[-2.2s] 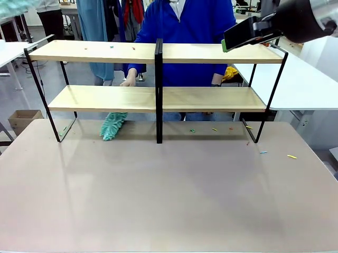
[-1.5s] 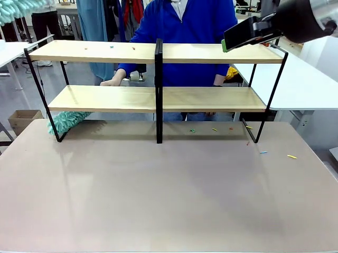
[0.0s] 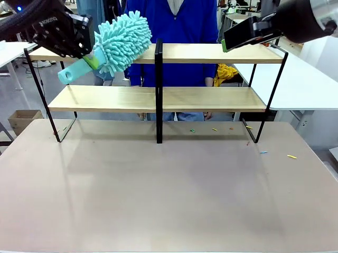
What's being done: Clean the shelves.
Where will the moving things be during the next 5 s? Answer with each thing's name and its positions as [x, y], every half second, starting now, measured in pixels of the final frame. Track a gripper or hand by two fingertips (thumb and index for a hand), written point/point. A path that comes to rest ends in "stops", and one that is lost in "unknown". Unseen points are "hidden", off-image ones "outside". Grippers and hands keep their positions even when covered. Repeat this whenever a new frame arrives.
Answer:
turquoise fluffy duster with flat handle: [110, 47] [111, 46] [117, 44] [125, 41] [105, 41] [77, 43] [64, 39] [55, 33] [48, 29] hidden hidden
teal fluffy duster: hidden hidden hidden [176, 103] [201, 106] [232, 110] [215, 110] [187, 108] [165, 108] hidden hidden
small red scrap: hidden hidden hidden [86, 49] hidden hidden hidden hidden [48, 135] stops
small green scrap: [192, 131] [192, 131] [192, 131] [192, 131] hidden hidden hidden hidden [251, 125] stops
small yellow scrap: [214, 130] [214, 130] [214, 130] [214, 130] hidden hidden hidden hidden [253, 128] stops
hand on the left: [144, 115]/[142, 120] [146, 115]/[144, 120] [159, 102]/[156, 106] [175, 85]/[170, 88] [196, 83]/[192, 86] [219, 84]/[215, 88] [203, 86]/[200, 91] [178, 89]/[175, 94] [156, 94]/[153, 99] [153, 107]/[150, 111] [151, 116]/[148, 120]
hand on the right: [204, 114]/[206, 119] [207, 113]/[208, 118] [213, 109]/[214, 115] [221, 105]/[220, 110] [222, 103]/[221, 109] [221, 102]/[221, 107] [222, 104]/[221, 110] [222, 107]/[221, 113] [222, 111]/[220, 116] [219, 113]/[219, 119] [218, 115]/[219, 121]
robot's left gripper: [104, 66]/[100, 67] [107, 66]/[103, 67] [118, 47]/[114, 48] [130, 54]/[126, 55] [117, 65]/[113, 65] [82, 61]/[77, 61] [38, 51]/[33, 51] [38, 42]/[33, 41] [53, 41]/[48, 41] [29, 20]/[26, 21] outside

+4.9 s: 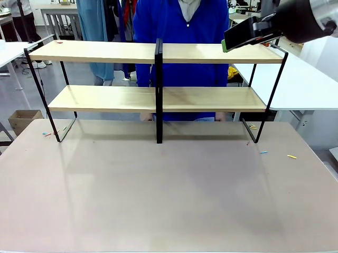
turquoise fluffy duster with flat handle: hidden hidden [8, 3] [55, 35] [40, 38] [17, 30] [26, 27] [50, 23] hidden hidden hidden
small red scrap: [60, 43] [60, 43] [60, 43] hidden hidden hidden [36, 123] stops
hand on the left: [150, 116]/[147, 121] [154, 116]/[152, 120] [168, 94]/[166, 99] [171, 93]/[168, 99] [169, 94]/[167, 99] [168, 94]/[165, 99] [167, 94]/[164, 99] stops
hand on the right: [217, 115]/[218, 121] [220, 115]/[222, 121] [225, 109]/[221, 114] [228, 110]/[224, 116] [227, 110]/[223, 116] [225, 110]/[222, 116] [225, 110]/[221, 116] [224, 109]/[220, 115] stops
robot's left gripper: outside outside outside [35, 43]/[32, 43] [37, 50]/[33, 51] [19, 35]/[14, 36] [29, 40]/[24, 40] [25, 25]/[22, 27] outside outside outside

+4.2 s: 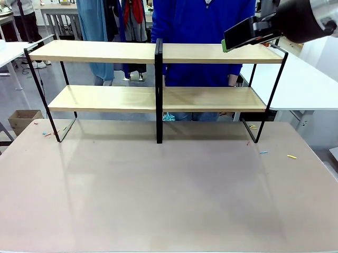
turquoise fluffy duster with flat handle: hidden hidden hidden hidden [16, 55] [34, 126] [36, 152] [60, 165] [84, 160] [91, 153] [75, 164]
robot's left gripper: outside outside outside outside outside outside outside outside [51, 164]/[53, 164] [51, 157]/[52, 157] [38, 165]/[39, 164]
robot's right gripper: [270, 39]/[232, 45] [269, 39]/[232, 45] [269, 39]/[232, 45] [269, 39]/[232, 45] [278, 105]/[249, 99] [331, 125]/[309, 104] outside/[316, 106] [320, 149]/[298, 128] [298, 164]/[281, 140] stops

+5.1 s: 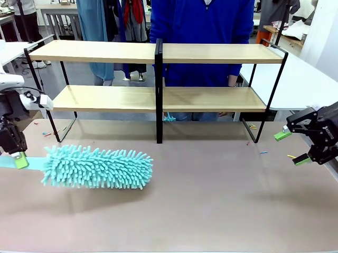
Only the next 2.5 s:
turquoise fluffy duster with flat handle: [71, 167] [75, 188] [77, 196] stops
robot's left gripper: [33, 166]/[35, 165] [27, 161]/[32, 160] [7, 134]/[12, 133] [8, 92]/[28, 109] [1, 74]/[26, 100] [5, 76]/[30, 101]
robot's right gripper: [300, 163]/[282, 139] [300, 163]/[282, 139] [300, 163]/[282, 139] [304, 135]/[295, 98] [326, 115]/[328, 69] [320, 121]/[319, 77]

